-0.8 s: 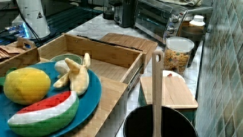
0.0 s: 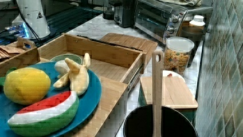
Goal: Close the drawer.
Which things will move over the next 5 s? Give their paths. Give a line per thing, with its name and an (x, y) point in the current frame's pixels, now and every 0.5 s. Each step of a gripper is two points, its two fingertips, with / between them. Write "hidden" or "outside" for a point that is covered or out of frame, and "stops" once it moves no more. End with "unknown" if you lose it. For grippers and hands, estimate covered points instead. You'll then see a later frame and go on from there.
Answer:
wooden drawer with black handle: (92, 63) (92, 63) (92, 63) (92, 63) (91, 63) (91, 63) (91, 63) (89, 66) (77, 77) (64, 89) (60, 93)
black robot gripper: outside (126, 14)/(129, 12) (125, 22)/(128, 21) (124, 33)/(126, 32) (122, 40)/(124, 40) (119, 43)/(121, 43) (117, 46)/(119, 45) (113, 50)/(115, 49) (103, 60)/(105, 59) (92, 70)/(95, 70) (89, 74)/(92, 73)

